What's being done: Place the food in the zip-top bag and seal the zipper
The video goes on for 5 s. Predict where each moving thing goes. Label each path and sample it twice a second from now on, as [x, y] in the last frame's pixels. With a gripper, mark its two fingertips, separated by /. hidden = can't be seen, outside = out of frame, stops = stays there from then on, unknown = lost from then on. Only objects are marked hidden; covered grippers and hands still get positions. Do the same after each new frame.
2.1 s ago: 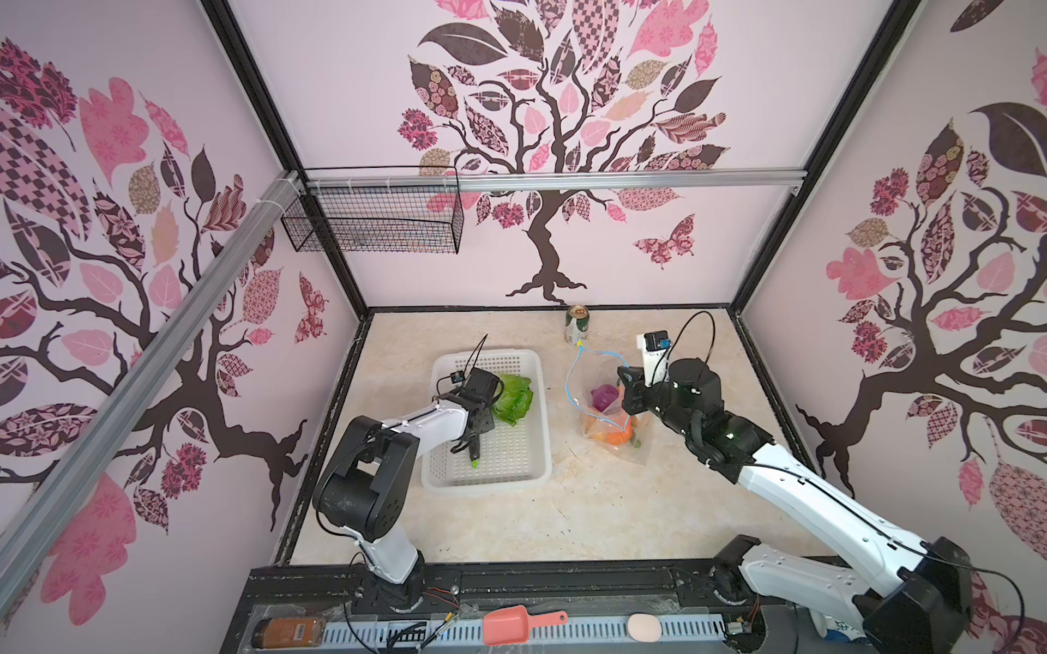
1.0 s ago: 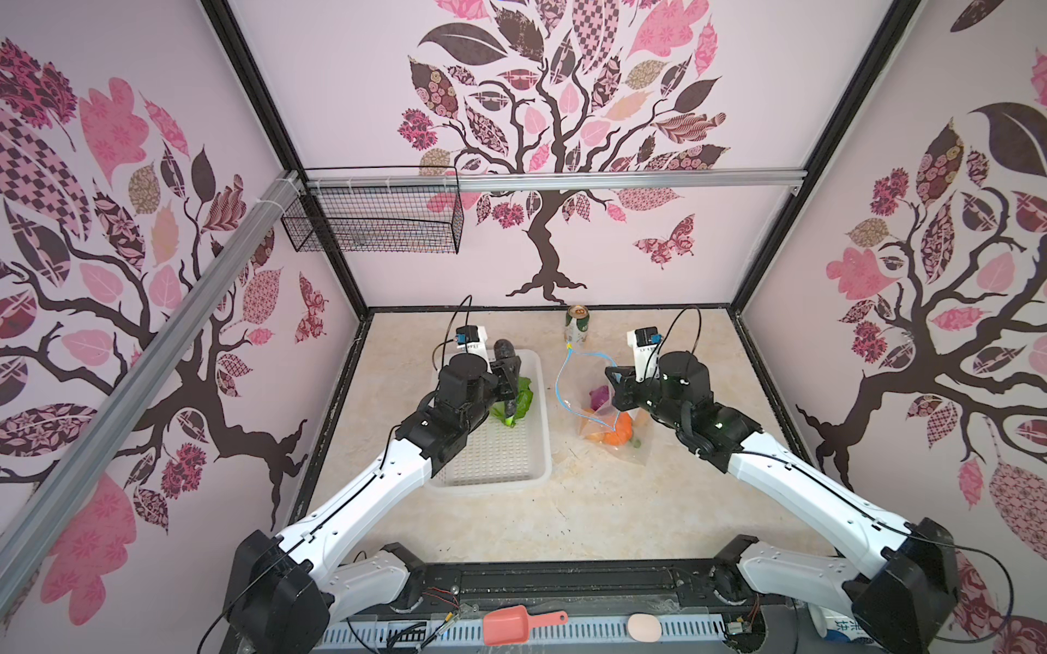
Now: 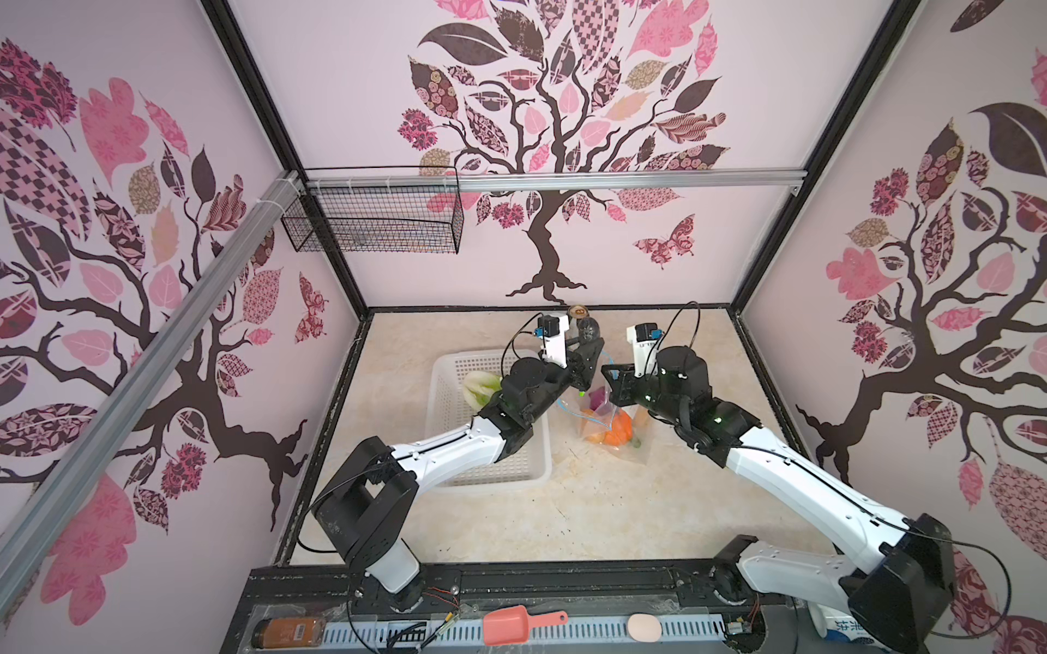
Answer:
dark purple eggplant: [587, 355] [593, 375] [587, 386] [594, 390] [598, 386] [599, 389] [599, 391] [588, 386] [580, 392] stops
orange toy vegetables: [612, 430] [614, 430] [616, 430] [617, 430] [617, 430] [617, 430] [617, 430] [583, 427] [576, 431] stops
robot's left gripper: [589, 337]/[601, 340] [595, 358]/[607, 361] [587, 368]/[600, 369] [590, 379]/[610, 380] [575, 371]/[607, 374] [545, 368]/[572, 367] [574, 387]/[575, 387] [581, 354]/[582, 354] [581, 351]/[582, 351] [515, 344]/[554, 338] [445, 390]/[476, 364]
robot's right gripper: [603, 368]/[603, 368] [608, 363]/[609, 363] [606, 365]/[606, 365] [604, 368]/[604, 368] [608, 367]/[609, 367] [608, 371]/[608, 371] [610, 374]/[610, 374] [625, 364]/[625, 364] [629, 365]/[630, 365] [616, 362]/[616, 362] [615, 363]/[616, 363]

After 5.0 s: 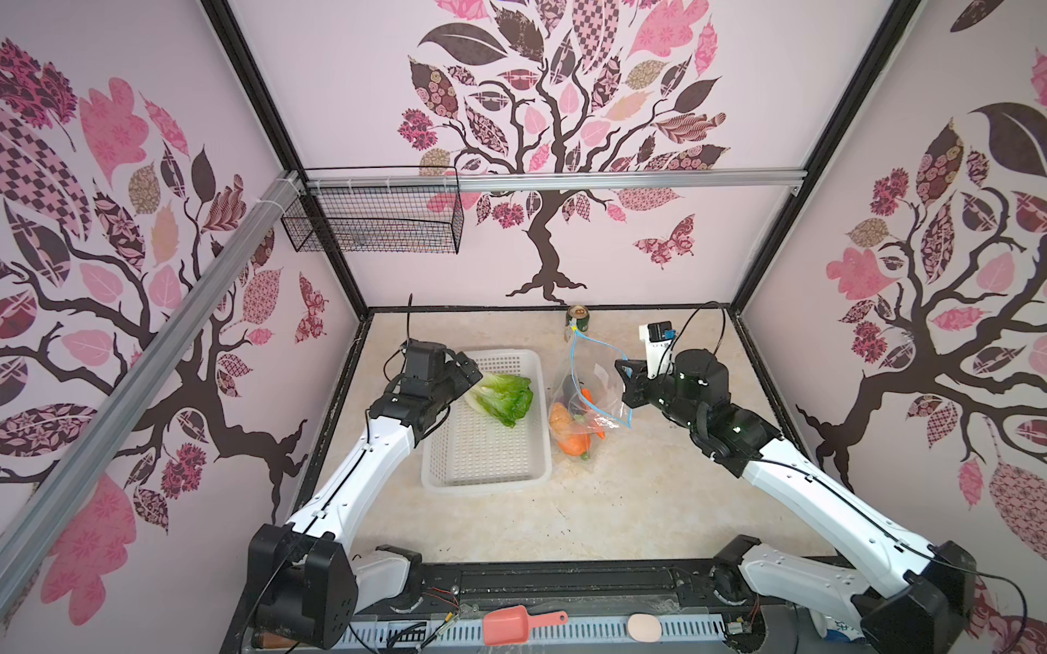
green and white napa cabbage: [499, 396] [499, 396] [499, 396] [502, 392] [502, 389] [493, 374] [489, 354] [505, 345] [529, 339] [546, 343] [553, 355]
orange toy vegetables: [573, 435] [573, 435] [573, 435] [575, 437] [576, 437] [577, 437] [579, 437] [580, 437] [581, 437] [586, 438] [597, 440]
robot's left gripper: [445, 390]/[476, 364] [459, 410]/[477, 375] [471, 403]/[483, 368] [488, 405]/[500, 372] [491, 397]/[499, 376] [478, 370]/[488, 350] [473, 347]/[489, 333] [486, 329]/[504, 320] [514, 320]/[526, 310] [539, 323]/[548, 312] [541, 340]/[552, 327]
robot's right gripper: [615, 363]/[616, 363] [616, 364]/[617, 364] [617, 363]/[617, 363] [617, 363]/[618, 363] [618, 363]/[619, 362] [606, 361]/[613, 358] [602, 358]/[602, 358] stops

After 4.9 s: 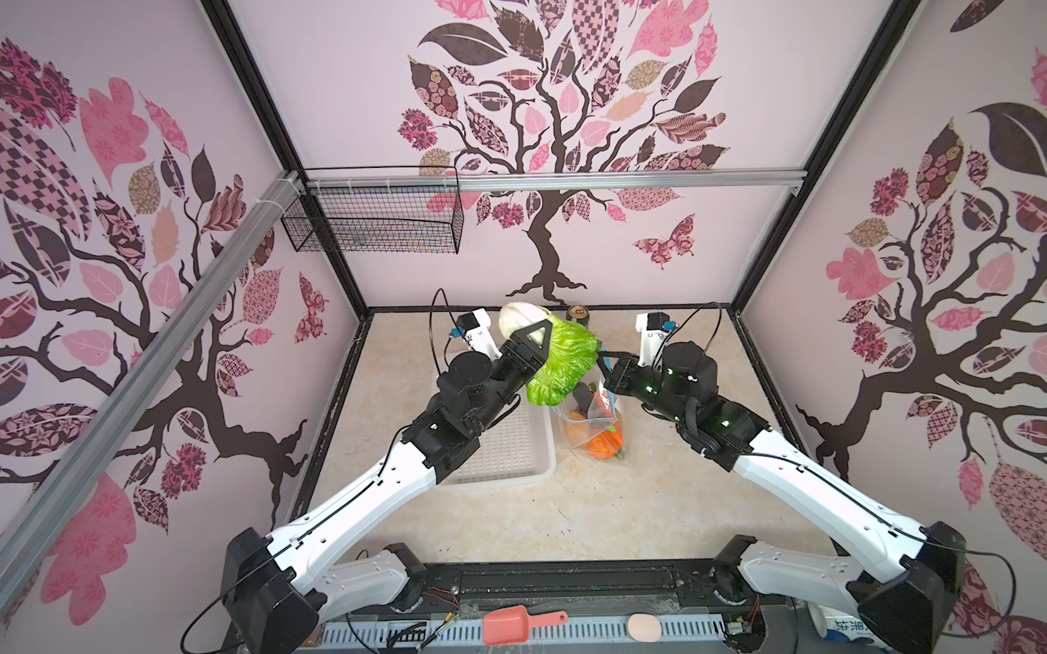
green and white napa cabbage: [553, 352] [553, 374] [556, 370] [563, 363] [576, 364] [594, 380] [597, 383] [600, 388] stops
robot's left gripper: [540, 337]/[551, 325] [540, 362]/[555, 349] [540, 358]/[558, 346] [550, 350]/[569, 340] [561, 347]/[583, 341] [582, 364]/[609, 365] [585, 365]/[614, 368] [585, 365]/[614, 369] [589, 373]/[617, 379] stops
robot's right gripper: [595, 355]/[596, 355] [598, 356]/[599, 356] [588, 359]/[588, 359] [586, 359]/[594, 359] [596, 342]/[618, 339] [581, 327]/[610, 320] [577, 336]/[605, 329] [576, 343]/[605, 330] [585, 356]/[604, 343] [584, 370]/[604, 355] [581, 368]/[596, 356]

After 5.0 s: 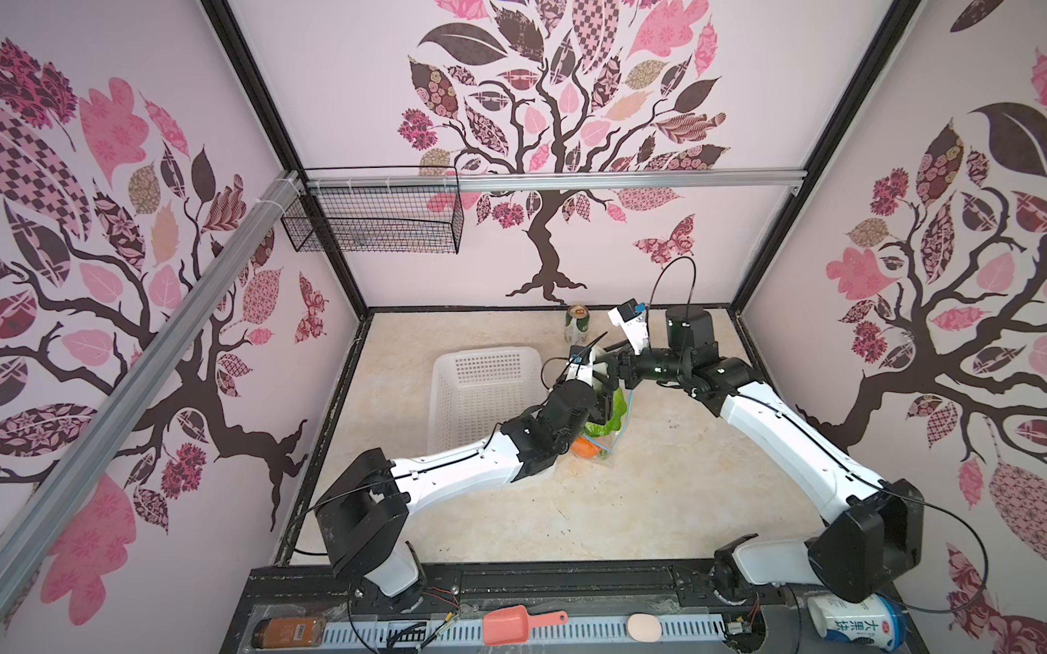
green and white napa cabbage: [600, 394] [600, 396] [599, 399] [606, 394] [607, 395] [607, 394] [606, 394] [601, 382] [605, 366] [605, 372] [585, 377]
clear zip-top bag with blue zipper: [597, 412] [597, 412] [591, 415] [594, 415] [594, 415] [594, 414] [591, 414] [587, 405] [589, 402] [594, 399] [583, 393]
orange toy vegetables: [582, 445] [582, 445] [575, 440] [574, 437] [578, 438] [577, 436] [573, 434] [572, 425] stops
robot's left gripper: [586, 374]/[615, 380] [580, 374]/[623, 384] [541, 363]/[583, 366] [539, 384]/[563, 383] [561, 408]/[581, 408] [577, 402]/[585, 402] [581, 401]/[582, 401] [575, 382]/[576, 382] [569, 388]/[570, 388] [575, 375]/[576, 375] [561, 362]/[562, 362]
robot's right gripper: [581, 368]/[597, 356] [585, 364]/[593, 359] [587, 369]/[595, 363] [600, 367]/[606, 362] [601, 368]/[606, 361] [600, 367]/[606, 360] [602, 371]/[607, 363] [605, 364]/[611, 354] [608, 342]/[615, 331] [605, 359]/[613, 347] [587, 373]/[600, 348]

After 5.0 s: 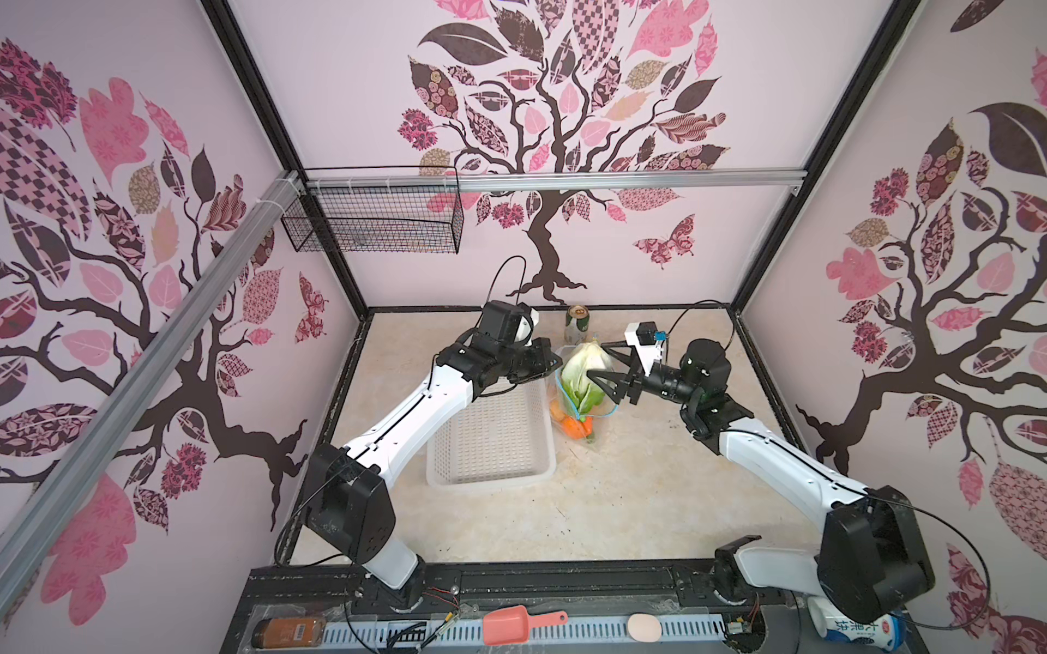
green and white napa cabbage: [584, 378] [573, 376] [576, 373] [580, 369] [583, 368] [592, 382] [607, 404] [597, 405] stops
clear zip-top bag with blue zipper: [582, 392] [574, 396] [578, 391] [582, 386] [586, 383] [595, 389] [610, 399] stops
orange toy vegetables: [573, 423] [576, 423] [579, 422] [583, 420] [588, 420] [600, 428] [613, 437] stops
robot's left gripper: [559, 362]/[561, 362] [542, 368]/[543, 368] [543, 368]/[544, 367] [545, 365]/[546, 365] [558, 364]/[559, 363] [578, 371]/[579, 371] [608, 385]/[609, 385] [561, 361]/[591, 365] [543, 353]/[558, 359] [560, 360]/[568, 365] [571, 359]/[572, 360]
robot's right gripper: [587, 373]/[600, 348] [591, 362]/[608, 342] [600, 376]/[616, 371] [604, 361]/[605, 361] [613, 334]/[613, 334] [617, 332]/[617, 331] [596, 347]/[596, 347] [604, 356]/[604, 356] stops

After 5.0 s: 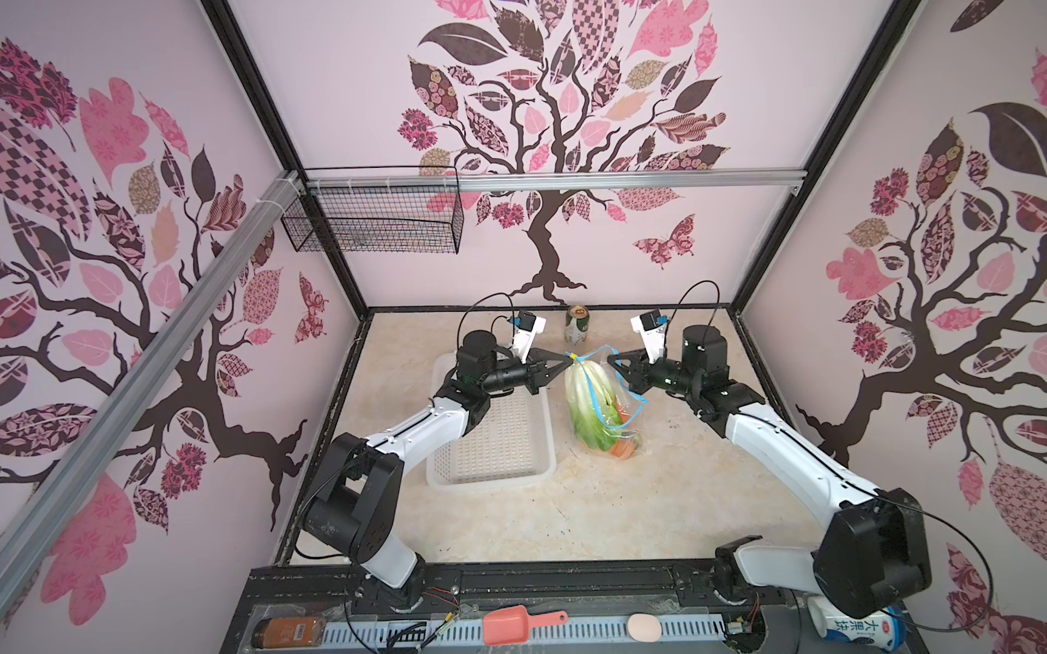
orange toy vegetables: [618, 443] [618, 443] [618, 443] [618, 445] [618, 445] [618, 445] [617, 445] [617, 446] [604, 444] stops
robot's left gripper: [571, 359]/[572, 360] [568, 359]/[568, 359] [566, 360]/[566, 361] [565, 362]/[566, 363] [565, 361]/[565, 362] [564, 360]/[565, 360] [563, 357]/[564, 358] [566, 359]/[567, 359] [564, 348]/[565, 349] [562, 326]/[563, 327] [553, 325]/[554, 325]
robot's right gripper: [608, 359]/[609, 358] [593, 340]/[606, 328] [566, 350]/[577, 335] [561, 359]/[570, 346] [563, 362]/[570, 350] [564, 362]/[568, 355] [565, 360]/[567, 358] [573, 362]/[575, 360] [582, 364]/[584, 362] [592, 370]/[595, 368] [606, 384]/[608, 382]

